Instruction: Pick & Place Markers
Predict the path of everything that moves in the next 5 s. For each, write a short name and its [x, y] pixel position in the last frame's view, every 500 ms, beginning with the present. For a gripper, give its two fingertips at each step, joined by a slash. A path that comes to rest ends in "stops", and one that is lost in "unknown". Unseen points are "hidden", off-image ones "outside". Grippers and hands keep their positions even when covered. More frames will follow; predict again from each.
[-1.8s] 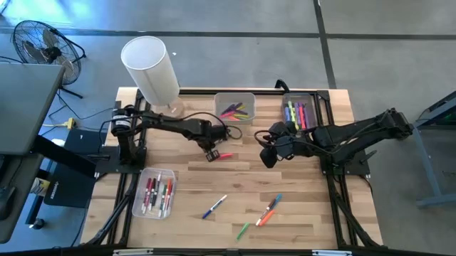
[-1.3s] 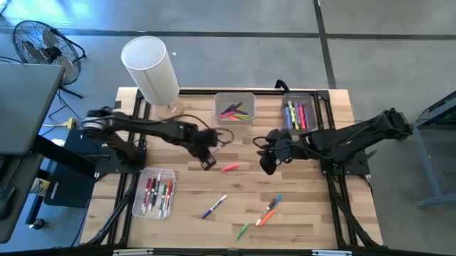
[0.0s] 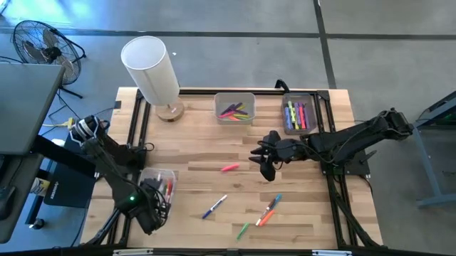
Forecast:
robot's left gripper: [149, 206]/[151, 206] [144, 204]/[153, 207] [154, 196]/[156, 197] [189, 186]/[189, 186] [192, 164]/[192, 164] [179, 157]/[179, 157] [179, 159]/[179, 159] [179, 159]/[179, 159] [182, 157]/[182, 157] [188, 146]/[188, 146] [188, 138]/[188, 138]
robot's right gripper: [249, 159]/[250, 154] [249, 159]/[250, 154] [249, 159]/[250, 154] [249, 159]/[250, 154] [248, 154]/[248, 154] [232, 157]/[233, 157] [227, 170]/[226, 163] [233, 170]/[233, 166] [231, 169]/[231, 167] [225, 119]/[226, 118] [240, 104]/[241, 103]

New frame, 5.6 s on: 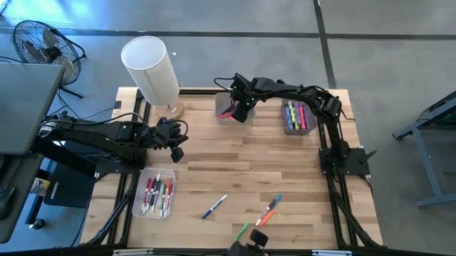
robot's right gripper: [239, 110]/[241, 108] [241, 109]/[243, 106] [241, 120]/[241, 120] [252, 169]/[253, 169] [278, 202]/[279, 202] [273, 207]/[280, 206] [268, 215]/[273, 215] [269, 217]/[274, 217] [268, 217]/[273, 217] stops

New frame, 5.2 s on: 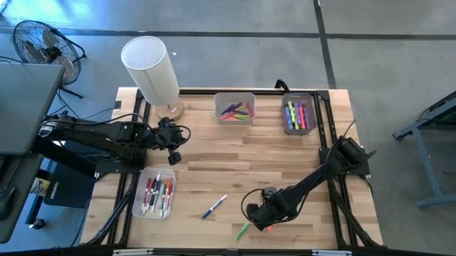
orange highlighter: [271, 221] hidden [243, 102] hidden hidden [249, 110] stops
blue and white marker: [214, 207] [214, 207] [214, 207] [214, 207] [214, 207] [214, 207] [214, 207] [214, 207] [214, 206] [212, 204] [203, 198]
robot's left gripper: [187, 140]/[187, 140] [188, 139]/[188, 139] [194, 135]/[194, 135] [198, 138]/[198, 138] [198, 141]/[200, 146] [205, 145]/[209, 151] [219, 176]/[223, 182] [215, 196]/[219, 202] [212, 201]/[217, 207] [210, 203]/[210, 204] [204, 196]/[205, 197]
robot's right gripper: [267, 217]/[269, 217] [252, 174]/[254, 174] [239, 104]/[240, 104] [240, 107]/[241, 106] [242, 106]/[246, 103] [257, 122]/[260, 118] [284, 154]/[285, 151] [285, 159]/[286, 155] stops

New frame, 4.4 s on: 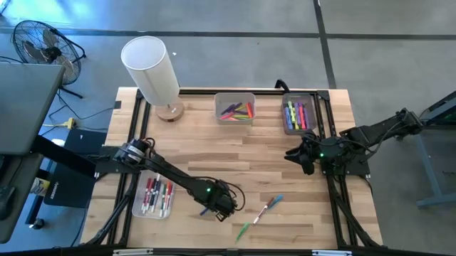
blue and white marker: [212, 204] [205, 200] hidden hidden hidden hidden [158, 197] stops
robot's left gripper: [210, 204]/[211, 204] [205, 197]/[205, 198] [186, 185]/[186, 186] [164, 191]/[164, 191] [158, 194]/[163, 195] [164, 188]/[170, 190] [196, 181]/[197, 182] [215, 195]/[215, 195] [205, 207]/[205, 207] [201, 211]/[201, 211] [198, 213]/[198, 213]
robot's right gripper: [285, 159]/[286, 155] [284, 158]/[285, 154] [284, 158]/[285, 155] [284, 158]/[285, 154] [283, 159]/[284, 155] [283, 159]/[284, 155] [284, 160]/[284, 155] [281, 170]/[281, 169] [271, 192]/[271, 191] [249, 216]/[248, 214] [249, 233]/[244, 227]

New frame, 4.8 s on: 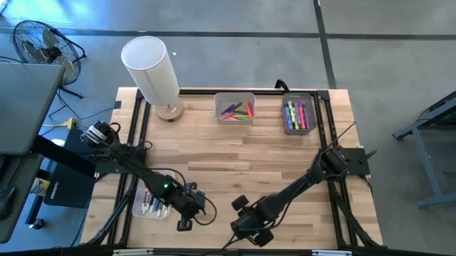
green highlighter: [242, 231] hidden [239, 233] hidden hidden hidden hidden [240, 110] stops
robot's left gripper: [198, 213]/[198, 213] [199, 214]/[199, 214] [199, 214]/[199, 214] [206, 204]/[206, 204] [219, 184]/[219, 184] [229, 167]/[229, 167] [229, 165]/[229, 165] [228, 170]/[229, 170] [236, 158]/[240, 165] [253, 175]/[258, 182] [256, 196]/[261, 203]
robot's right gripper: [249, 229]/[245, 223] [248, 232]/[245, 227] [246, 227]/[246, 226] [255, 193]/[255, 192] [263, 148]/[263, 147] [241, 108]/[242, 107] [242, 110]/[243, 107] [255, 109]/[258, 105] [285, 145]/[285, 145] [293, 159]/[293, 159] [294, 162]/[294, 162]

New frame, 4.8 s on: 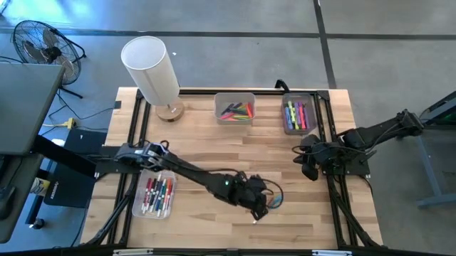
brown and white marker: [264, 210] [264, 210] [264, 210] hidden [266, 189] hidden hidden hidden hidden [247, 195] [251, 188]
light blue highlighter: [275, 202] [275, 202] [275, 202] [275, 202] [285, 205] stops
robot's left gripper: [258, 189]/[263, 197] [258, 202]/[262, 210] [257, 208]/[261, 216] [235, 198]/[238, 204] [236, 204]/[236, 204] [248, 193]/[248, 193] [264, 193]/[264, 195] [256, 182]/[252, 192] [251, 184]/[242, 189] [242, 188]/[240, 190] [243, 189]/[243, 189]
robot's right gripper: [293, 162]/[293, 162] [294, 162]/[294, 162] [294, 164]/[294, 164] [293, 165]/[293, 165] [293, 164]/[293, 164] [293, 164]/[293, 164] [293, 165]/[293, 165] [291, 159]/[291, 159] [291, 155]/[291, 155] stops

